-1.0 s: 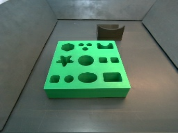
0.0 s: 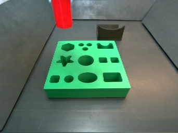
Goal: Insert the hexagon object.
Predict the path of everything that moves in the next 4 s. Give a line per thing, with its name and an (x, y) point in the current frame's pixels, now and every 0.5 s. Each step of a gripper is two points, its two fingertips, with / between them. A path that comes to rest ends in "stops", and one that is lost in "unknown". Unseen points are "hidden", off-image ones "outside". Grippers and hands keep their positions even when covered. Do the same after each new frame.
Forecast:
red hexagonal peg: (62, 9) (63, 18) (66, 31) (68, 32) (70, 34) (69, 34) (71, 38) (73, 42) (74, 44)
green shape board: (87, 68) (87, 68) (87, 68) (87, 68) (87, 68) (87, 68) (90, 68) (92, 68) (94, 68)
robot gripper: (51, 3)/(71, 2) (54, 16)/(70, 16) (58, 28)/(74, 27) (60, 30)/(75, 29) (61, 32)/(77, 31) (61, 32)/(76, 31) (63, 36)/(78, 35) (65, 40)/(80, 40) (66, 42)/(81, 42)

